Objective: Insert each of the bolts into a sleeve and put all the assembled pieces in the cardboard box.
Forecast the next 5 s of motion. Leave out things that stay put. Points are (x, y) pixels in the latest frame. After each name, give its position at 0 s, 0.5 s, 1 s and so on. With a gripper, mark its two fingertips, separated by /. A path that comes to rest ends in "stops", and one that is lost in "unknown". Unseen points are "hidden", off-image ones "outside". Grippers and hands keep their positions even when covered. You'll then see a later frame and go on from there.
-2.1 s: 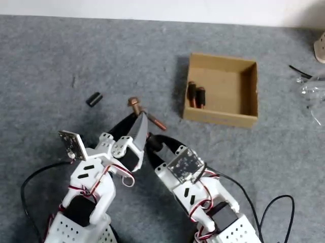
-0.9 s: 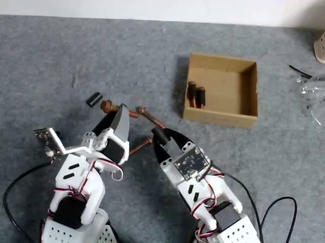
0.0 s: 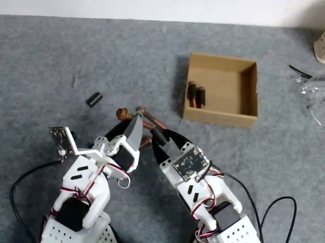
copper bolt: (135, 119) (117, 117) (96, 119) (54, 123) (73, 112) (93, 102) (116, 95) (143, 100) (150, 102) (150, 104) (153, 104)
black sleeve: (159, 136) (162, 133) (170, 127) (170, 127) (170, 127) (170, 127) (169, 127) (167, 129) (166, 130) (165, 131) (164, 133)
left gripper: (131, 117)/(139, 113) (113, 115)/(119, 111) (94, 119)/(97, 114) (52, 125)/(54, 119) (71, 114)/(74, 109) (91, 103)/(95, 98) (113, 95)/(119, 91) (140, 96)/(147, 94) (147, 98)/(154, 96) (147, 100)/(154, 98) (150, 100)/(157, 98)
right gripper: (152, 136)/(162, 129) (155, 134)/(165, 127) (162, 128)/(173, 120) (162, 128)/(173, 120) (162, 128)/(173, 120) (162, 128)/(173, 120) (162, 129)/(173, 121) (160, 131)/(170, 123) (158, 131)/(169, 124) stops

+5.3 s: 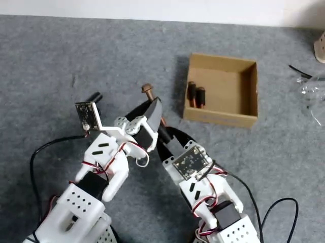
copper bolt: (155, 105) (155, 106) (141, 101) (149, 104) (151, 106) (151, 106) (150, 103) (149, 100) (148, 100) (147, 99) (153, 105)
black sleeve: (164, 134) (165, 134) (167, 130) (167, 129) (167, 129) (168, 129) (168, 125) (168, 121) (167, 120) (164, 121) (164, 122)
left gripper: (152, 100)/(159, 98) (151, 101)/(158, 99) (138, 97)/(145, 95) (146, 99)/(153, 97) (149, 102)/(156, 99) (148, 102)/(156, 99) (147, 99)/(154, 96) (146, 96)/(153, 92) (144, 96)/(152, 92) (143, 95)/(150, 92) (150, 101)/(157, 98)
right gripper: (156, 134)/(167, 127) (157, 134)/(168, 126) (159, 131)/(170, 124) (160, 131)/(170, 123) (160, 130)/(170, 123) (160, 130)/(171, 123) (160, 126)/(171, 118) (160, 122)/(172, 114) (159, 121)/(170, 114) stops

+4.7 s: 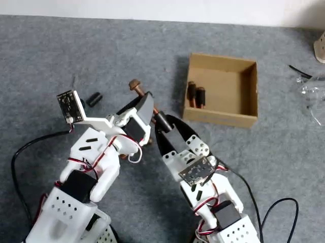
copper bolt: (146, 99) (157, 109) (167, 117) (173, 121) (180, 121) (186, 120) (187, 120) (187, 126) (197, 110) (207, 94) (210, 96)
black sleeve: (163, 122) (166, 122) (170, 122) (172, 120) (179, 117) (184, 116) (186, 117) (185, 123) hidden hidden hidden
left gripper: (143, 95)/(150, 92) (152, 104)/(161, 101) (156, 108)/(172, 104) (138, 103)/(159, 93) (120, 101)/(131, 96) (111, 103)/(114, 104) (114, 112)/(117, 113) (103, 118)/(107, 119) stops
right gripper: (155, 123)/(167, 115) (159, 122)/(169, 114) (163, 121)/(174, 113) (164, 118)/(175, 111) (171, 115)/(182, 109) (176, 113)/(188, 108) (178, 114)/(189, 109) (177, 120)/(189, 115) (189, 106)/(200, 102) (201, 92)/(212, 90) (201, 92)/(215, 91)

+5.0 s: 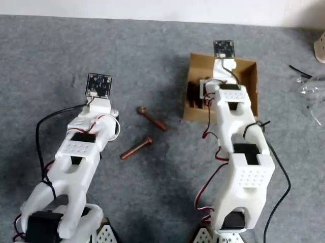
left gripper: (103, 118)/(107, 119) (103, 118)/(107, 119) (103, 118)/(107, 119) (92, 117)/(95, 117) (74, 117)/(77, 116) (85, 108)/(94, 108) (73, 110)/(81, 108) (44, 124)/(50, 118) (25, 143)/(30, 135) (22, 147)/(26, 140) (22, 147)/(26, 140)
right gripper: (201, 92)/(215, 91) (200, 92)/(215, 91) (193, 100)/(208, 97) (160, 138)/(172, 131) (155, 139)/(168, 132) (162, 138)/(175, 132) (164, 136)/(176, 129) (165, 134)/(177, 128) (165, 135)/(178, 129) (166, 136)/(179, 130) (134, 113)/(148, 109)

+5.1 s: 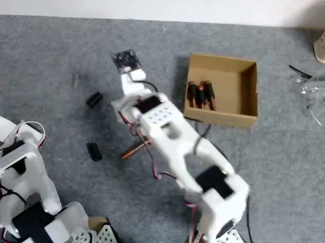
right gripper: (126, 108)/(140, 103) (107, 102)/(121, 102) (95, 102)/(110, 103) (91, 100)/(106, 103) (88, 98)/(103, 103) (86, 96)/(101, 103) (88, 96)/(103, 103) (90, 96)/(104, 103) (92, 97)/(106, 104) stops

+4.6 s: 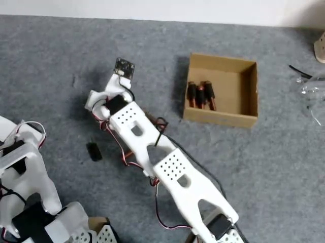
black sleeve: hidden hidden hidden (94, 99) hidden (94, 99) hidden hidden hidden hidden (174, 170)
left gripper: (22, 147)/(26, 140) (24, 146)/(29, 138) (46, 121)/(53, 118) (70, 99)/(81, 101) (83, 104)/(97, 111) (83, 93)/(97, 102) (88, 95)/(99, 104) (108, 109)/(113, 116) (149, 141)/(151, 149) (172, 146)/(174, 156) (126, 106)/(134, 114)
right gripper: (94, 100)/(109, 105) (93, 99)/(108, 102) (134, 79)/(149, 81) (184, 59)/(200, 60) (226, 54)/(241, 57) (236, 57)/(251, 61) (243, 59)/(258, 63) (253, 60)/(268, 65) (269, 63)/(284, 69) (279, 64)/(294, 71) (266, 63)/(281, 68)

